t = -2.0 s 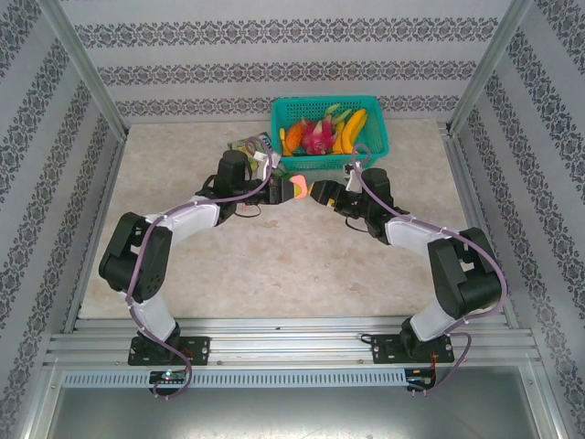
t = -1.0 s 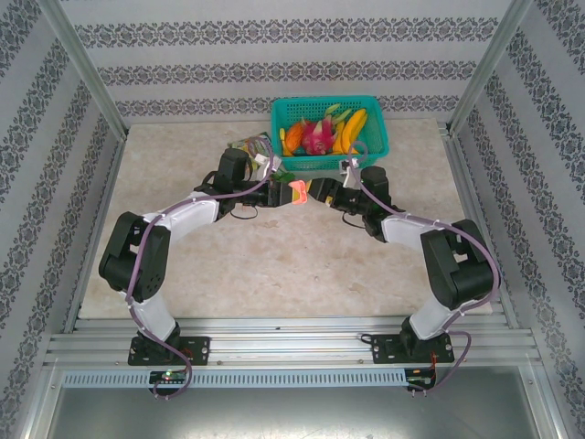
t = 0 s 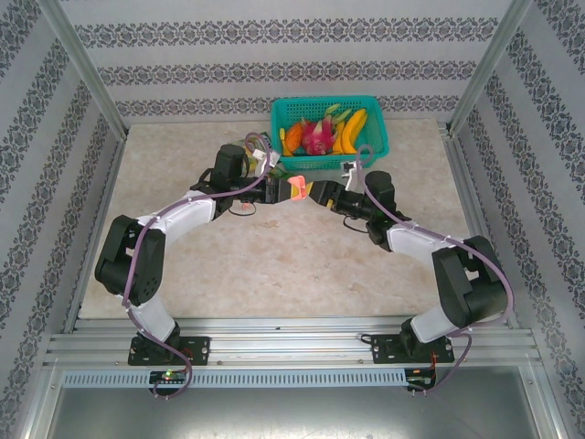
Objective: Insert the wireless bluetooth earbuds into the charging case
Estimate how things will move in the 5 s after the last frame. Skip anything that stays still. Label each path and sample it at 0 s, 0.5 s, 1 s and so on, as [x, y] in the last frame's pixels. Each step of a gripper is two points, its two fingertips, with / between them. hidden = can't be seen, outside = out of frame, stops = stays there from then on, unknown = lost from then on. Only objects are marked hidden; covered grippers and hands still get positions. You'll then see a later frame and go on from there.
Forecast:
pink charging case: [297, 187] [296, 187] [297, 187] [296, 182] [296, 180] [296, 179] [298, 178] [304, 174] [306, 166] [303, 165] [299, 168]
robot's left gripper: [294, 192]/[297, 192] [295, 192]/[297, 192] [295, 192]/[298, 192] [295, 185]/[298, 185] [296, 184]/[298, 184] [296, 184]/[298, 184] [294, 184]/[299, 183] [286, 181]/[299, 181] [258, 154]/[281, 158] [234, 145]/[263, 158] [245, 155]/[269, 172]
robot's right gripper: [307, 188]/[316, 193] [308, 190]/[316, 196] [314, 186]/[319, 191] [305, 190]/[309, 194] [302, 186]/[305, 189] [301, 184]/[303, 186] [302, 184]/[302, 185] [306, 182]/[306, 182] [309, 172]/[309, 173] [313, 167]/[314, 166] [309, 166]/[310, 165]

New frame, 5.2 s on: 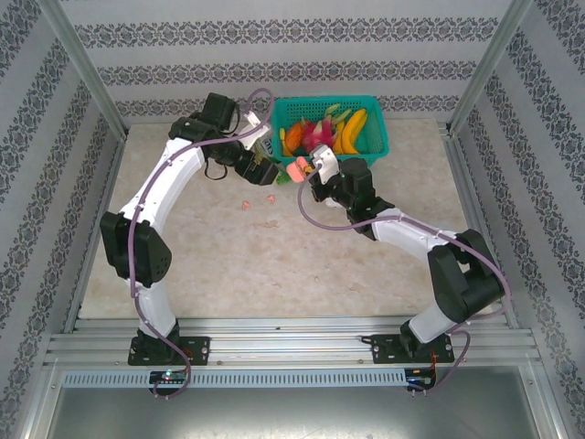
pink charging case: [298, 169] [293, 176] [288, 183] [282, 189] [283, 190] [284, 191] stops
robot's left gripper: [255, 159]/[275, 176] [262, 172]/[277, 187] [270, 182]/[281, 195] [271, 186]/[280, 196] [275, 194]/[283, 204] [276, 197]/[283, 206] [275, 200]/[282, 208] [275, 201]/[281, 208] [278, 203]/[282, 208] stops
robot's right gripper: [308, 168]/[309, 167] [300, 174]/[300, 174] [291, 185]/[291, 184] [289, 187]/[290, 186] [289, 189]/[290, 188] [289, 191]/[289, 190] [292, 187]/[292, 187] [290, 189]/[291, 188] [291, 188]/[291, 188] [292, 188]/[292, 187] [304, 182]/[313, 174]

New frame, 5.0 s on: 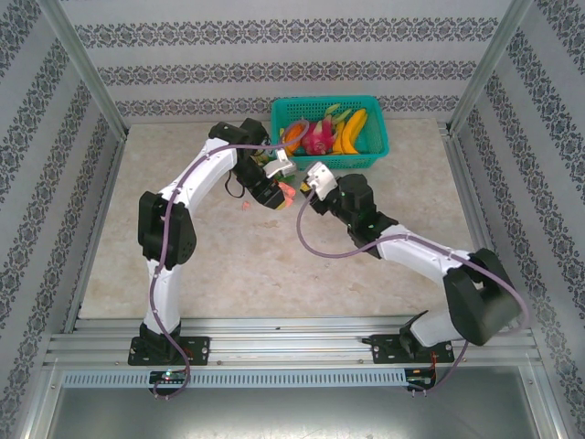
pink charging case: [286, 194] [271, 185] [257, 175] [241, 166] [234, 176] [245, 188] [218, 174] [196, 171] [183, 173] stops
robot's left gripper: [279, 204]/[282, 208] [267, 192]/[270, 195] [255, 176]/[260, 180] [242, 174]/[248, 177] [236, 181]/[243, 184] [247, 193]/[253, 197] [221, 179]/[227, 182] [194, 175]/[202, 177] [187, 177]/[194, 179] stops
robot's right gripper: [304, 183]/[312, 175] [320, 176]/[337, 166] [315, 183]/[334, 178] [307, 183]/[324, 184] [279, 183]/[295, 183] [266, 174]/[281, 175] [255, 189]/[269, 190] [242, 195]/[257, 196] [243, 192]/[257, 193] [243, 195]/[255, 196] [244, 200]/[256, 201]

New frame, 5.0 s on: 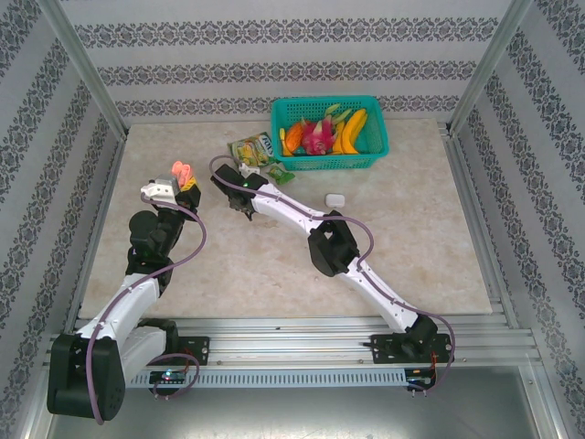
robot's right gripper: [244, 200]/[256, 201] [245, 201]/[256, 202] [249, 206]/[259, 205] [250, 207]/[263, 206] [250, 208]/[262, 206] [248, 207]/[259, 204] [249, 207]/[258, 204] [250, 206]/[258, 204] [262, 207]/[268, 205] [275, 212]/[285, 211] [275, 213]/[287, 212]

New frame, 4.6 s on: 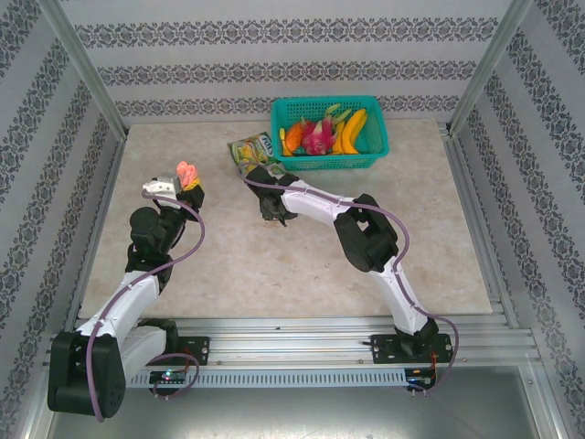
robot's right gripper: [274, 212]/[285, 212] [275, 214]/[287, 213] [272, 217]/[284, 216] [288, 211]/[300, 211] [306, 215]/[318, 216] [304, 211]/[315, 212] [305, 215]/[316, 216] [279, 202]/[290, 203] [271, 197]/[282, 197] [272, 206]/[283, 206] [284, 218]/[294, 219]

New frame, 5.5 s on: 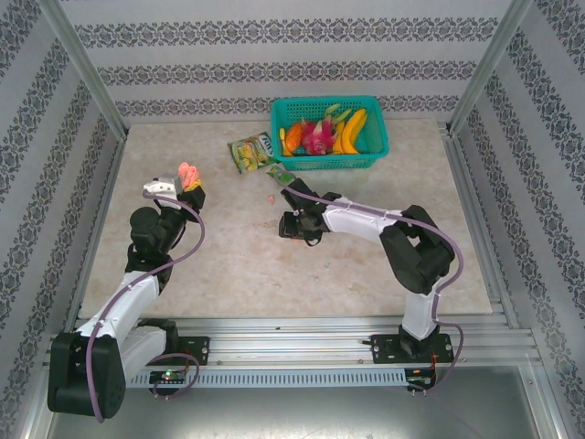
robot's right gripper: [286, 232]/[298, 234] [290, 236]/[301, 234] [289, 236]/[299, 233] [296, 235]/[304, 232] [301, 231]/[310, 229] [302, 234]/[314, 231] [301, 236]/[313, 232] [300, 237]/[312, 233] [306, 236]/[317, 232] [341, 218]/[353, 218] [332, 221]/[349, 224]

